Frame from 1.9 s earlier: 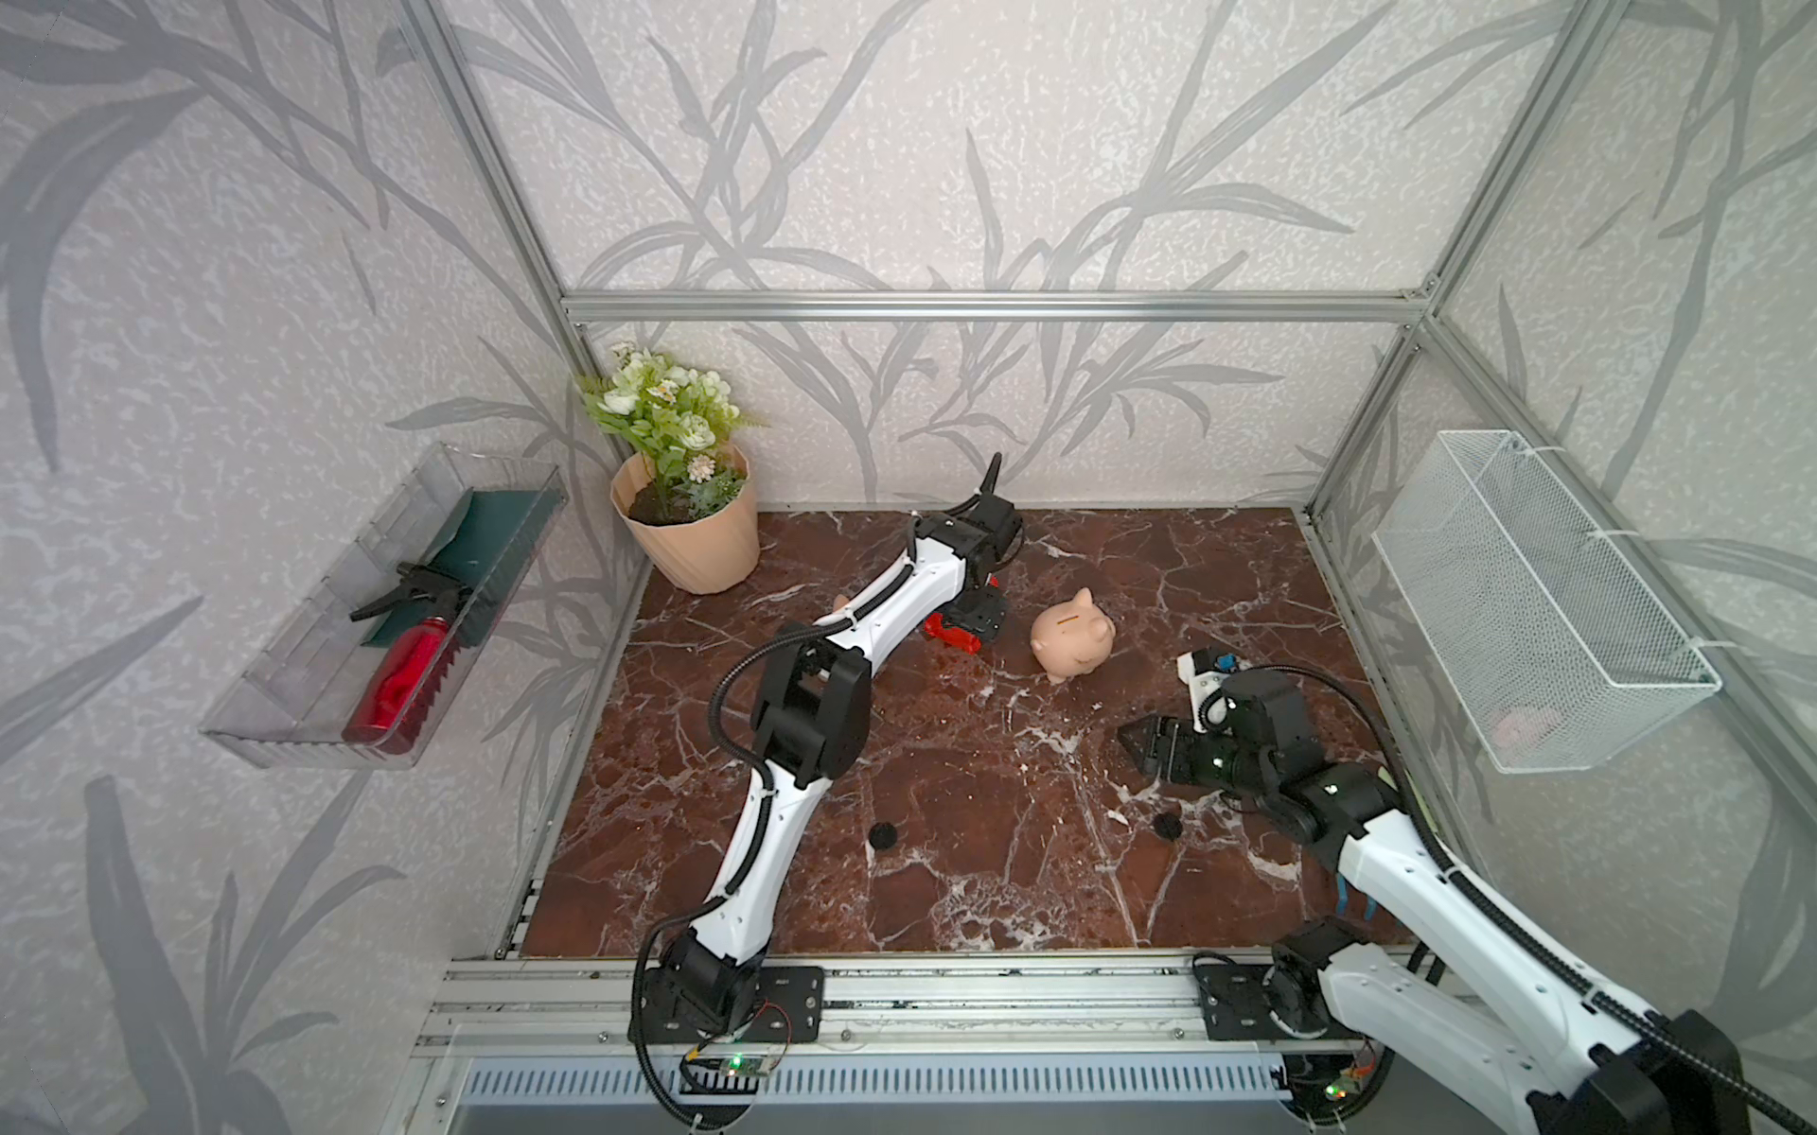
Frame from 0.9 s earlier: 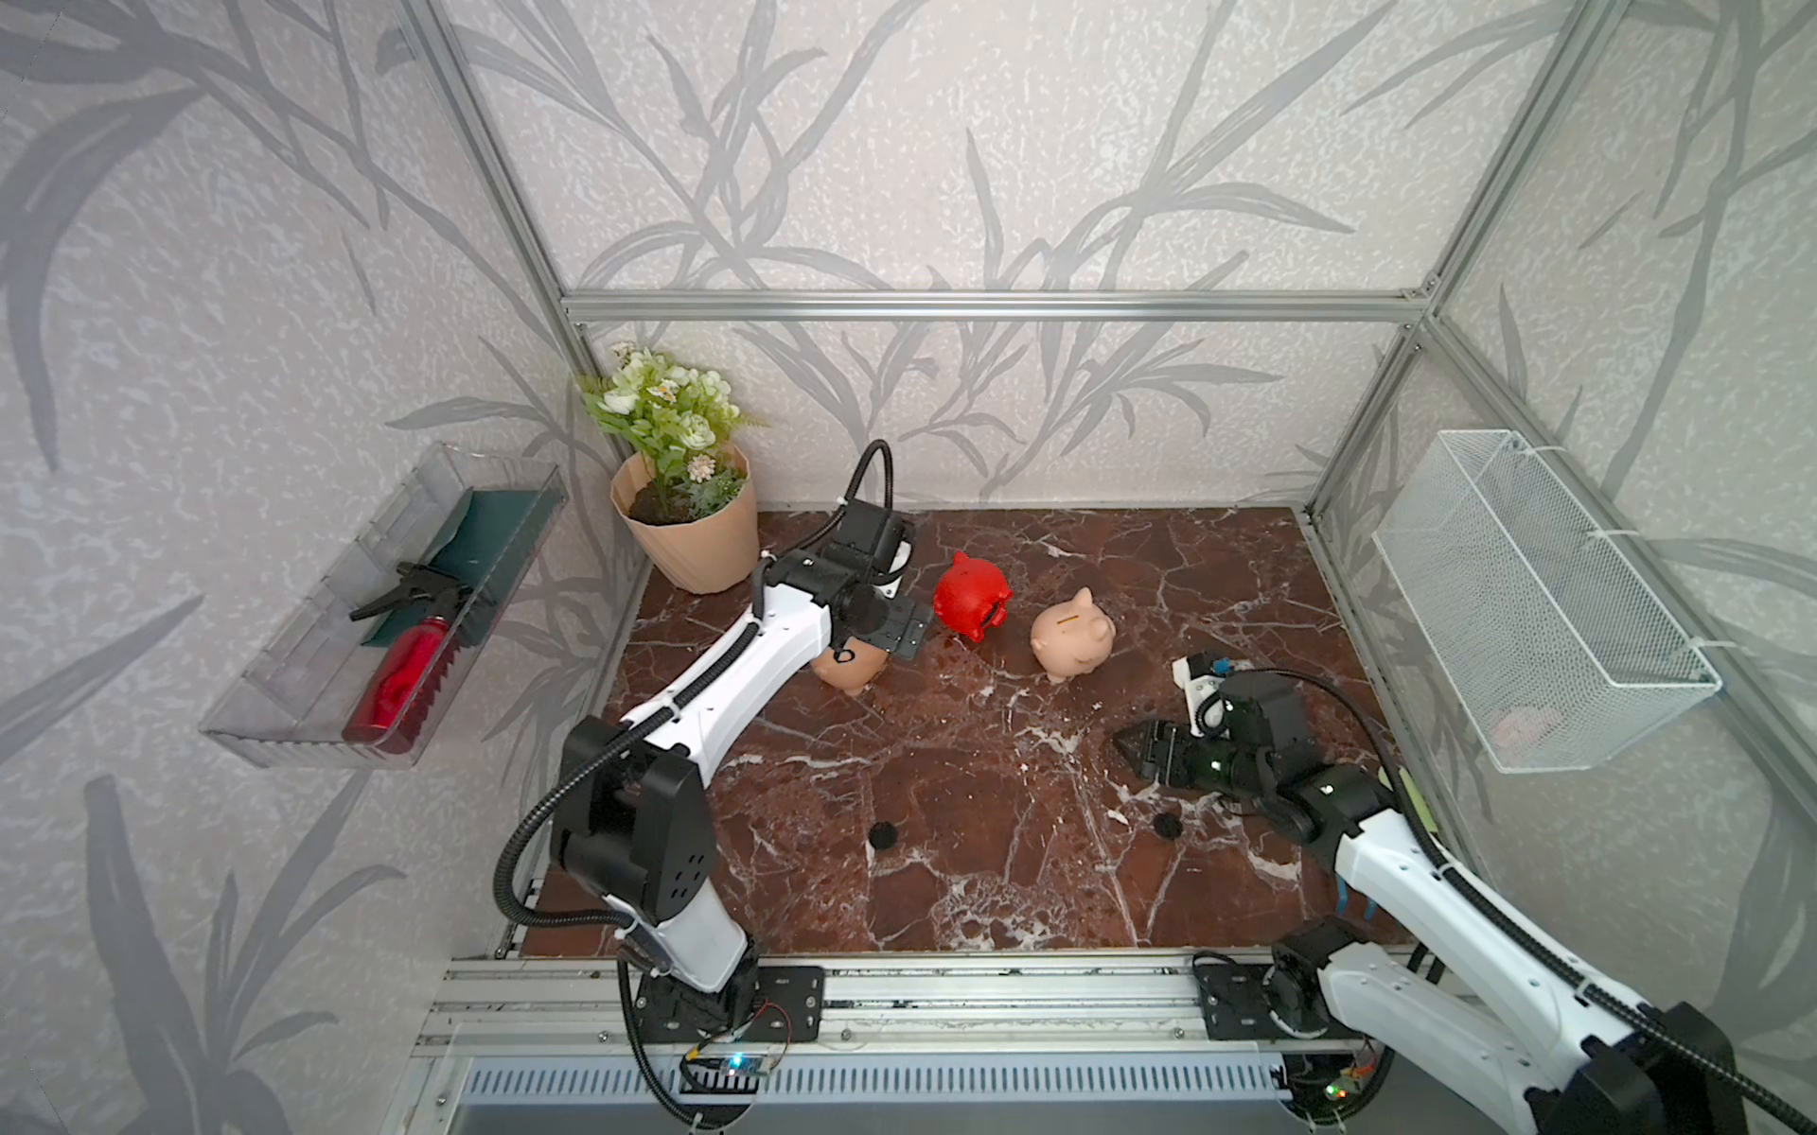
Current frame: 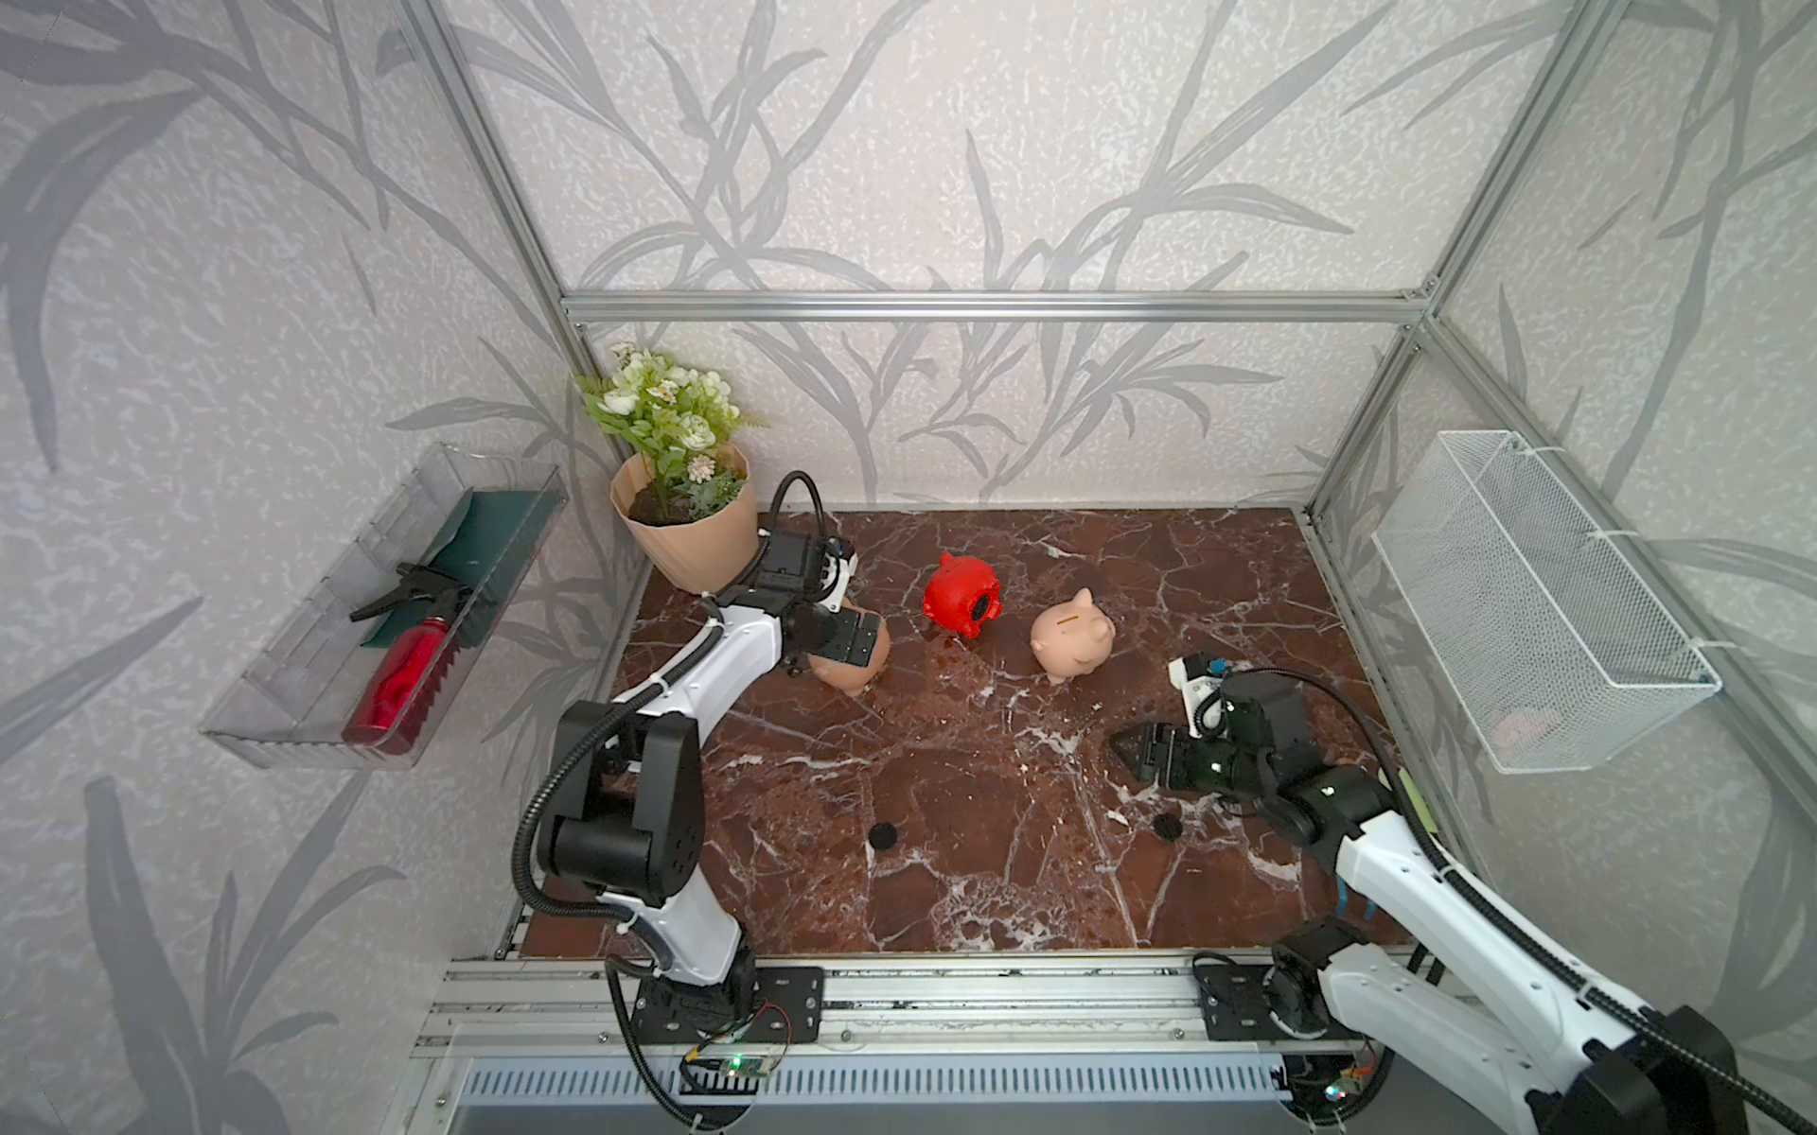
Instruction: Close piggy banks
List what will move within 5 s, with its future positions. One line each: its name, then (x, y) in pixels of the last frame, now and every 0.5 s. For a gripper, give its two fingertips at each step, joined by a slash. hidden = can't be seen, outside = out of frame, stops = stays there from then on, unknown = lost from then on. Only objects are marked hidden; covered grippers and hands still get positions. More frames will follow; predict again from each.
tan piggy bank: (849, 653) (855, 650) (857, 653) (857, 654) (857, 655) (860, 660) (905, 688) (958, 705) (963, 709) (943, 697) (942, 698)
left gripper: (866, 667)/(860, 624) (877, 670)/(872, 627) (877, 658)/(866, 621) (883, 649)/(852, 621) (889, 641)/(840, 621) (889, 641)/(843, 624) (923, 654)/(878, 654) (960, 665)/(925, 678) (958, 662)/(926, 681) (935, 634)/(911, 654) (924, 632)/(908, 657)
right gripper: (1110, 738)/(1133, 775) (1107, 738)/(1130, 775) (1101, 741)/(1124, 775) (1098, 741)/(1123, 776) (1096, 741)/(1121, 777) (1093, 741)/(1119, 777) (1091, 741)/(1116, 777) (1093, 743)/(1118, 780) (1115, 756)/(1136, 790) (1138, 790)/(1161, 824) (1146, 807)/(1171, 833)

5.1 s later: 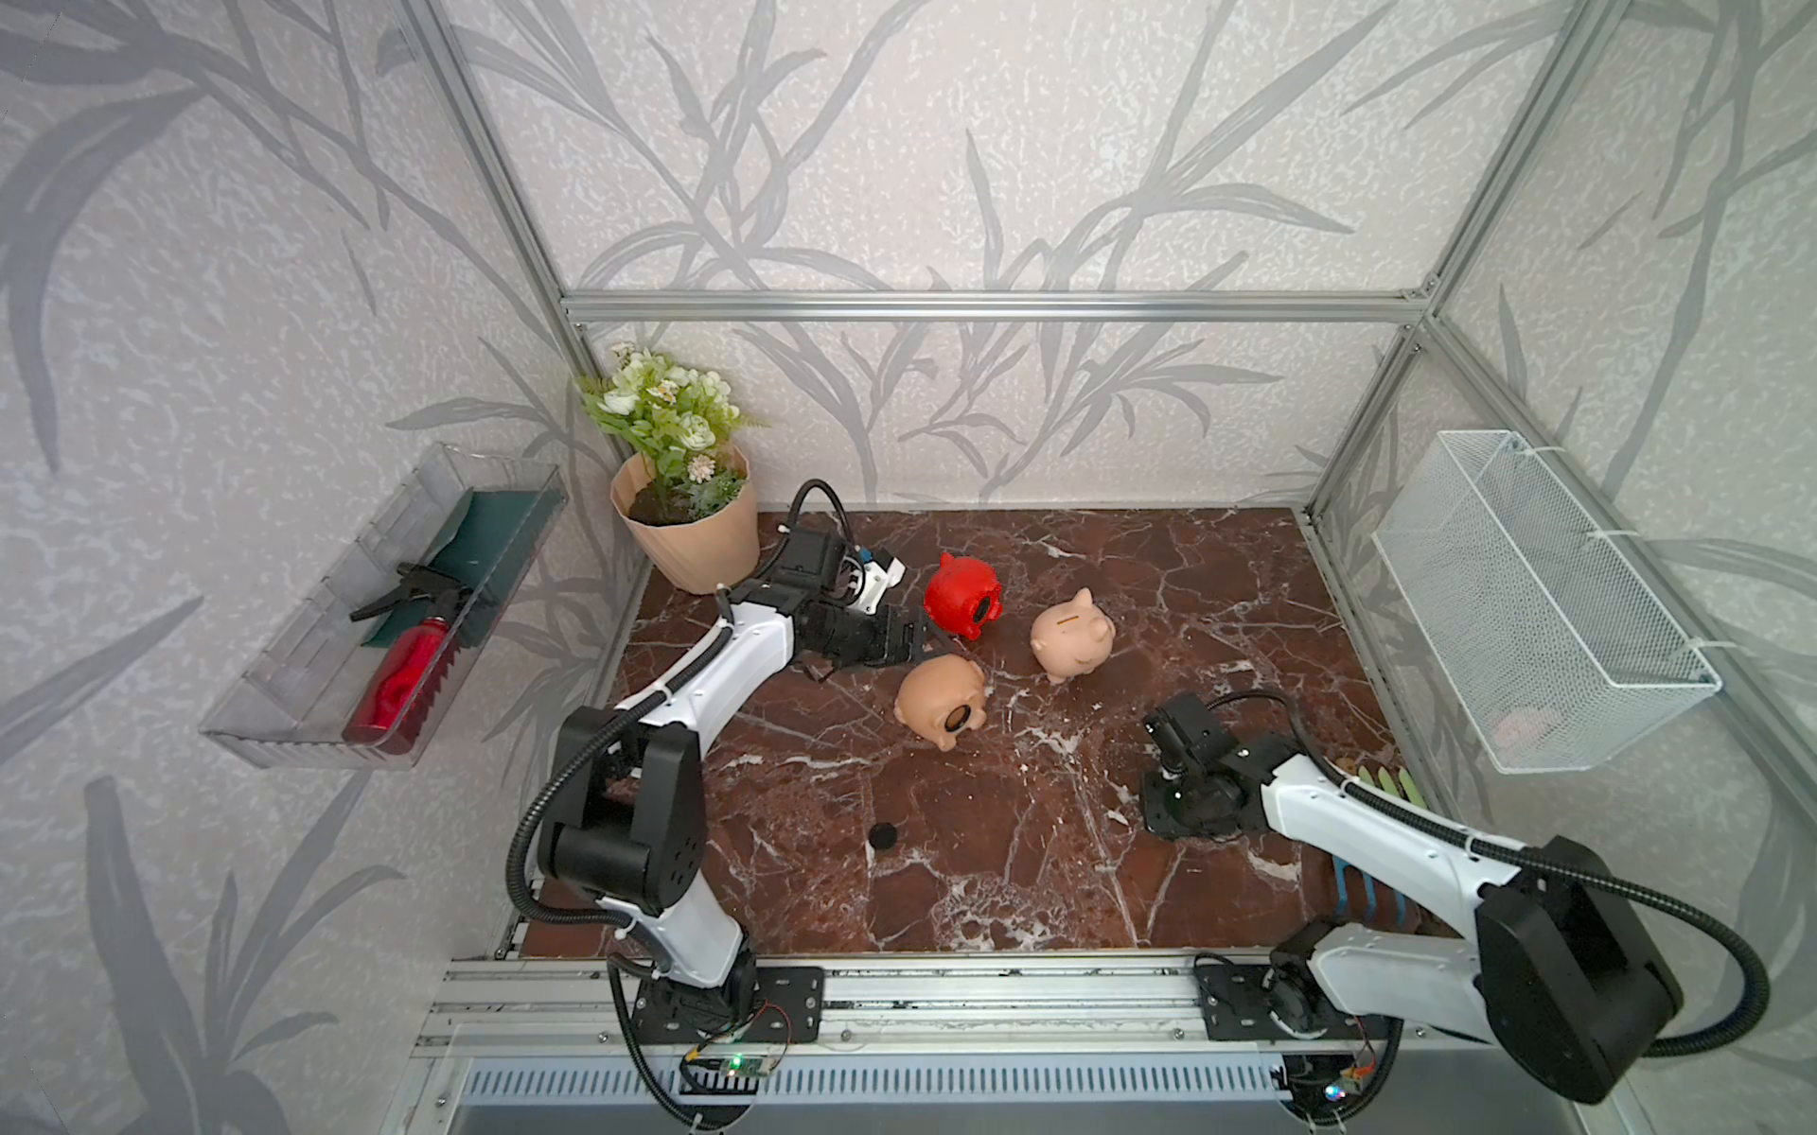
black round plug: (1167, 826) (1167, 826) (1167, 826) (1166, 826) (1155, 812) (1110, 753) (1051, 746) (1014, 739) (1003, 738) stops
left gripper: (923, 633)/(908, 658) (928, 633)/(911, 661) (931, 633)/(914, 661) (931, 633)/(914, 661) (931, 633)/(915, 662) (933, 635)/(918, 663) (940, 629)/(921, 655) (961, 662)/(941, 688) stops
right gripper: (1147, 809)/(1173, 834) (1150, 812)/(1173, 834) (1150, 814)/(1173, 834) (1153, 817)/(1173, 834) (1146, 803)/(1163, 821) (1107, 744)/(1115, 767) (1050, 736)/(1055, 758) (1014, 727)/(1014, 750) (1006, 726)/(1003, 749) stops

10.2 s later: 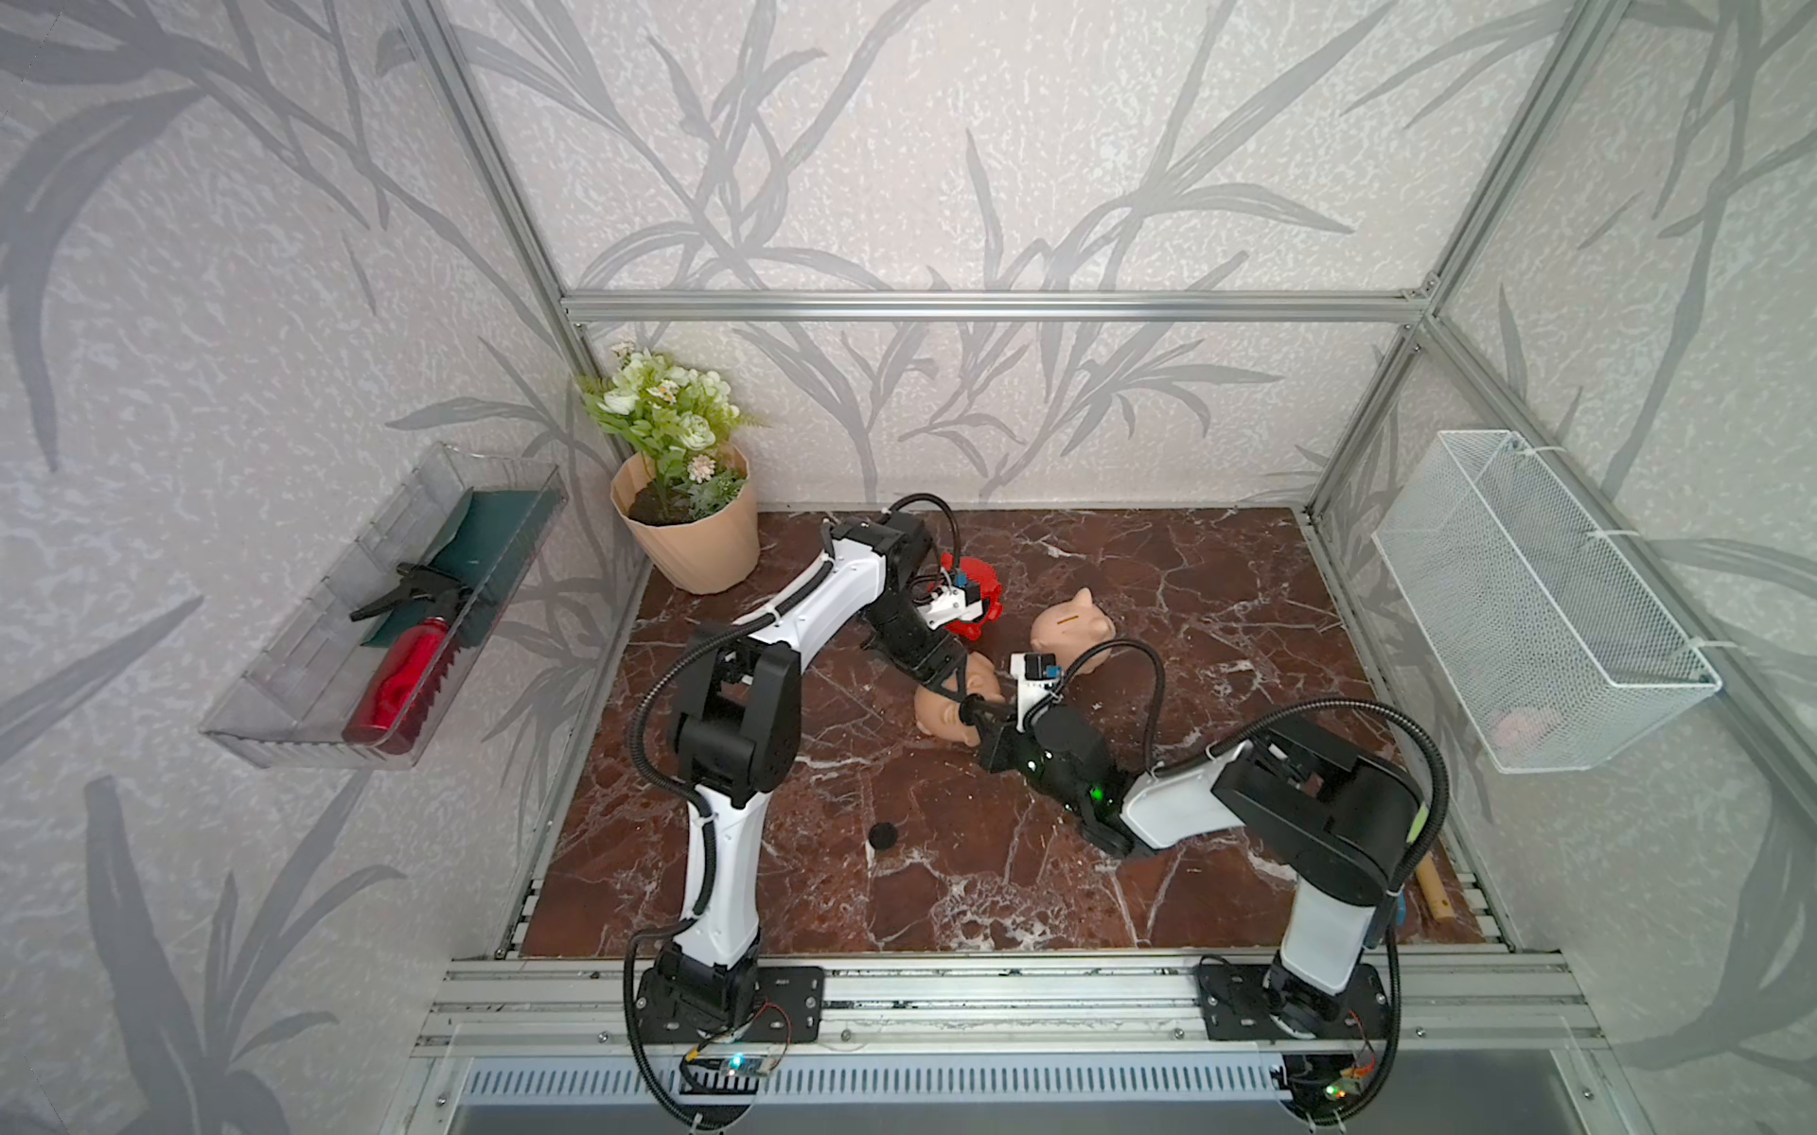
tan piggy bank: (957, 698) (961, 698) (962, 698) (962, 697) (961, 694) (969, 691) (983, 689) (984, 688) (985, 687) (950, 685) (906, 684)
black round plug: (971, 712) (975, 709) (977, 709) (978, 709) (978, 708) (987, 708) (997, 708) (982, 705) (968, 702) (939, 703) (906, 707)
left gripper: (971, 667)/(948, 692) (972, 667)/(951, 692) (974, 667)/(951, 692) (974, 667)/(951, 692) (974, 667)/(951, 692) (979, 666)/(958, 693) (993, 669)/(969, 690) (1005, 681)/(970, 677) (1017, 693)/(971, 664) (991, 694)/(945, 657) (957, 692)/(911, 653)
right gripper: (980, 704)/(971, 724) (986, 704)/(975, 721) (988, 704)/(977, 721) (989, 704)/(978, 721) (994, 705)/(983, 723) (1005, 705)/(995, 728) (1030, 699)/(1024, 726) (1070, 688)/(1072, 719) (1110, 678)/(1120, 711) stops

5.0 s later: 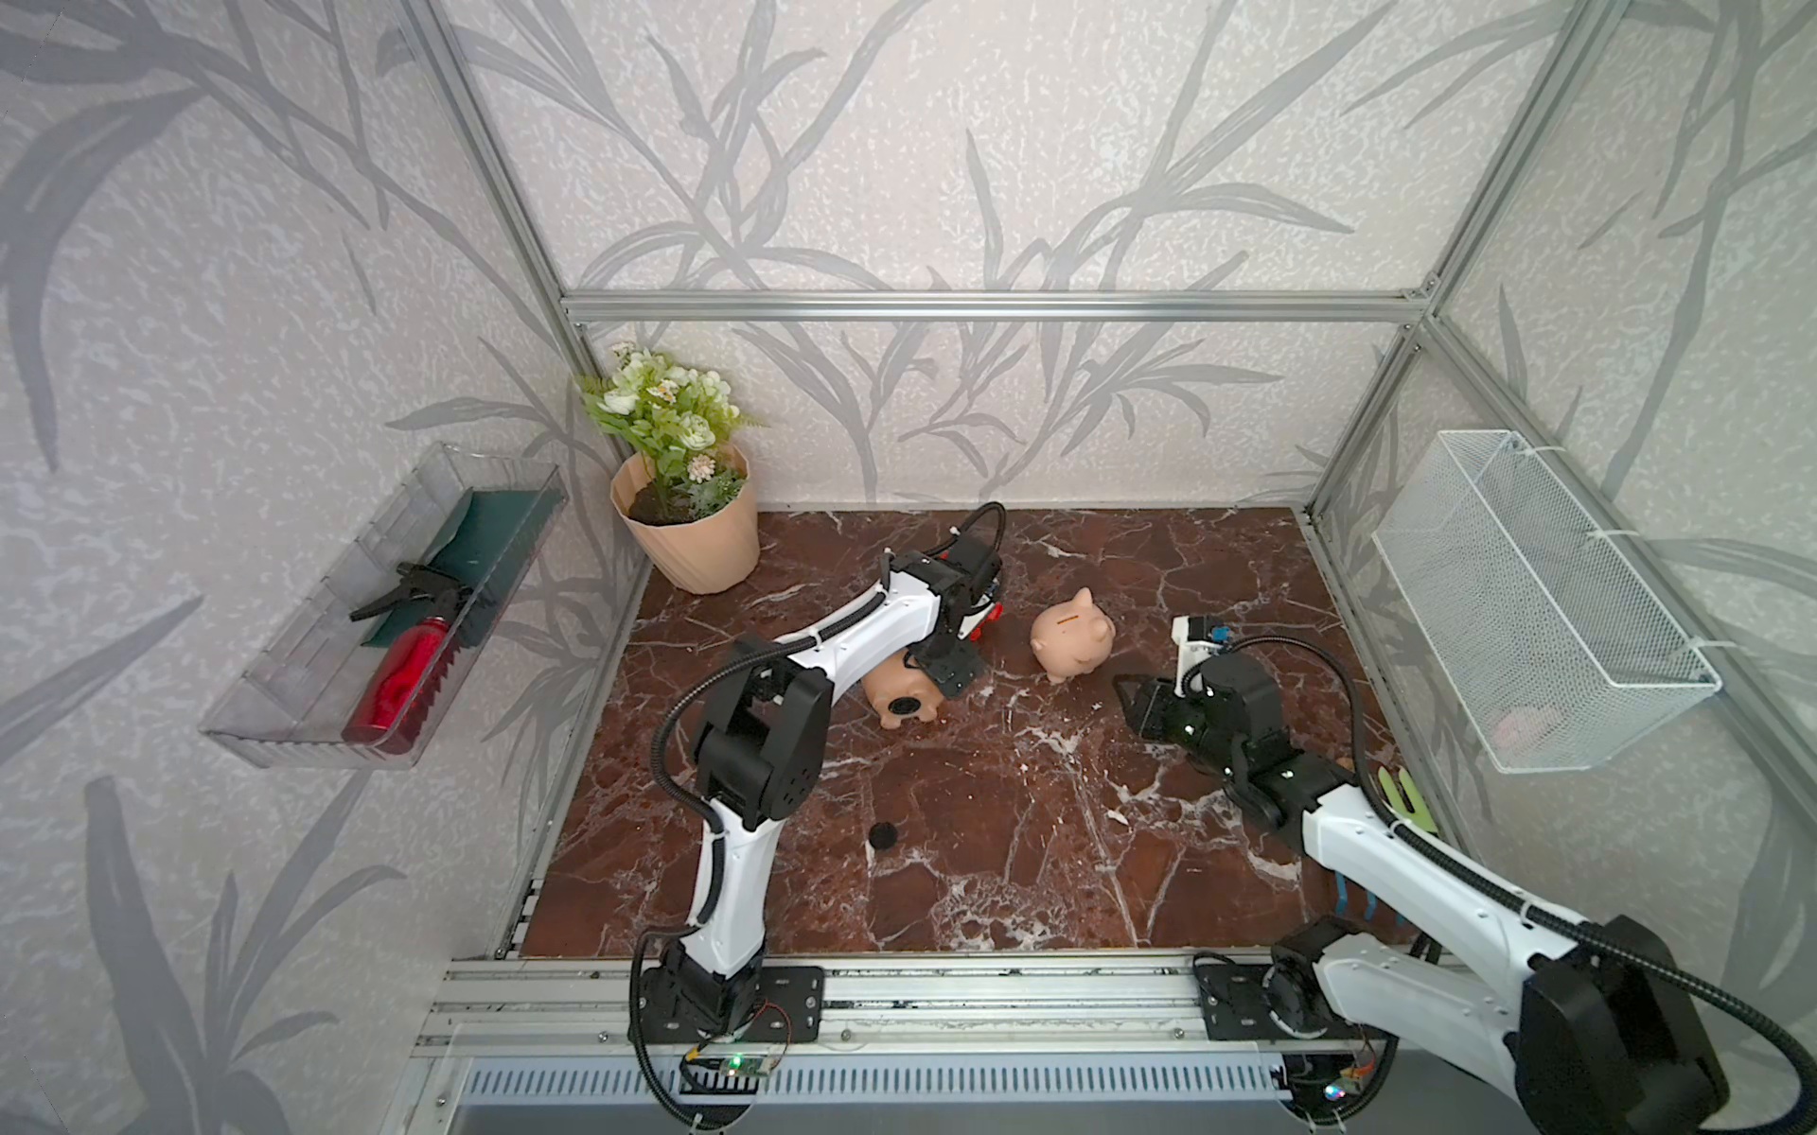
pink piggy bank: (1070, 638) (1070, 638) (1070, 638) (1070, 638) (1070, 638) (1070, 641) (1073, 644) (1075, 674) (1062, 701) (1048, 706) (1029, 688)
left gripper: (957, 692)/(911, 653) (965, 661)/(917, 627) (1050, 638)/(1036, 604) (1073, 645)/(1070, 609) (1085, 658)/(1090, 619) (1087, 653)/(1096, 616) (1087, 653)/(1099, 619) (1082, 659)/(1105, 639) (1059, 670)/(1091, 660) (1037, 667)/(1070, 659) (1016, 633)/(1045, 621)
right gripper: (1113, 678)/(1127, 712) (1127, 675)/(1141, 709) (1158, 675)/(1170, 709) (1160, 684)/(1172, 718) (1164, 684)/(1175, 718) (1164, 684)/(1175, 718) (1161, 687)/(1173, 721) (1157, 688)/(1171, 722) (1152, 692)/(1167, 725) (1141, 693)/(1159, 725) (1116, 694)/(1136, 728)

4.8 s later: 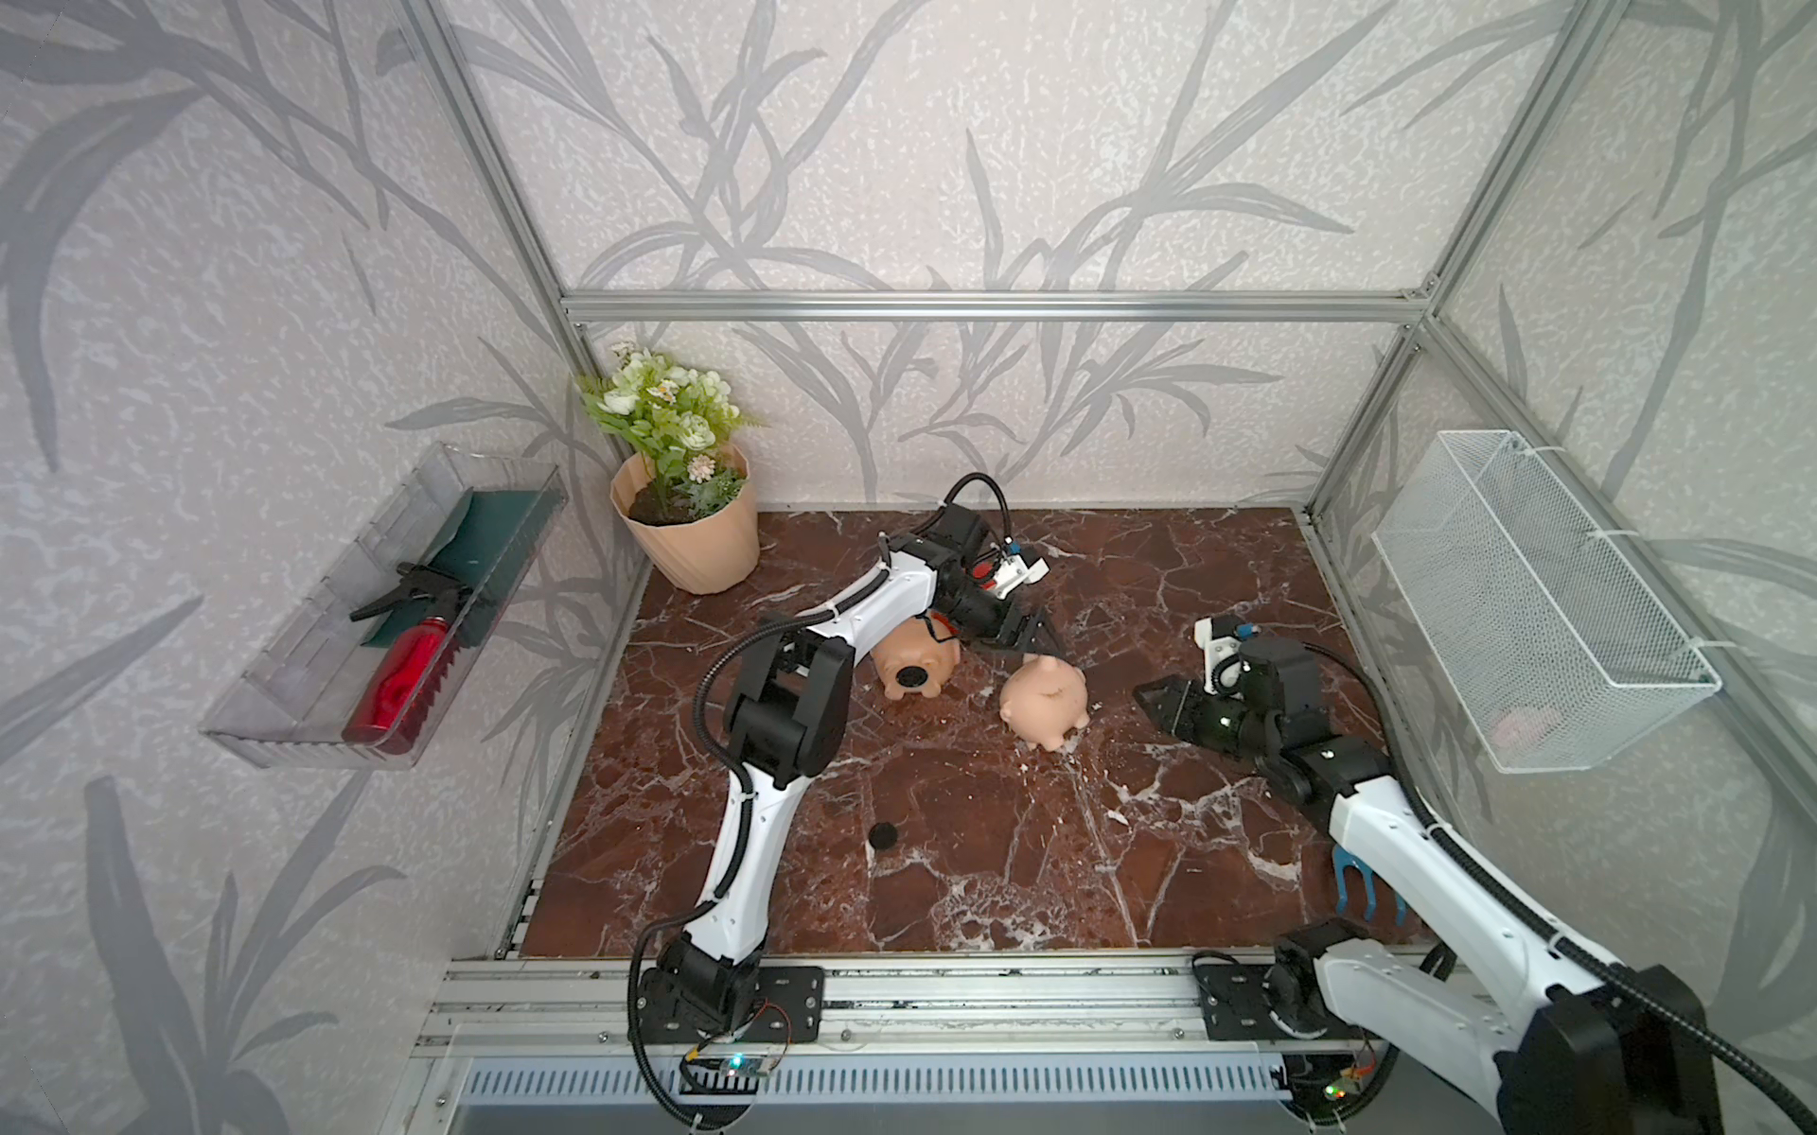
pink piggy bank: (1045, 701) (1005, 670) (1033, 675) stops
left gripper: (1031, 655)/(1062, 647) (994, 599)/(1019, 582) (872, 641)/(877, 604) (815, 677)/(811, 637) (781, 693)/(773, 654) (771, 698)/(763, 658) (772, 698)/(764, 658) (772, 698)/(764, 658) (779, 696)/(770, 657) (801, 687)/(794, 647) (866, 670)/(866, 630)
right gripper: (1133, 690)/(1153, 724) (1090, 701)/(1110, 735) (954, 755)/(977, 789) (876, 821)/(899, 853) (862, 834)/(887, 860) (865, 834)/(891, 855) (868, 832)/(891, 847) (871, 831)/(891, 846) (877, 831)/(896, 846) (918, 797)/(937, 812) (1014, 735)/(1025, 752)

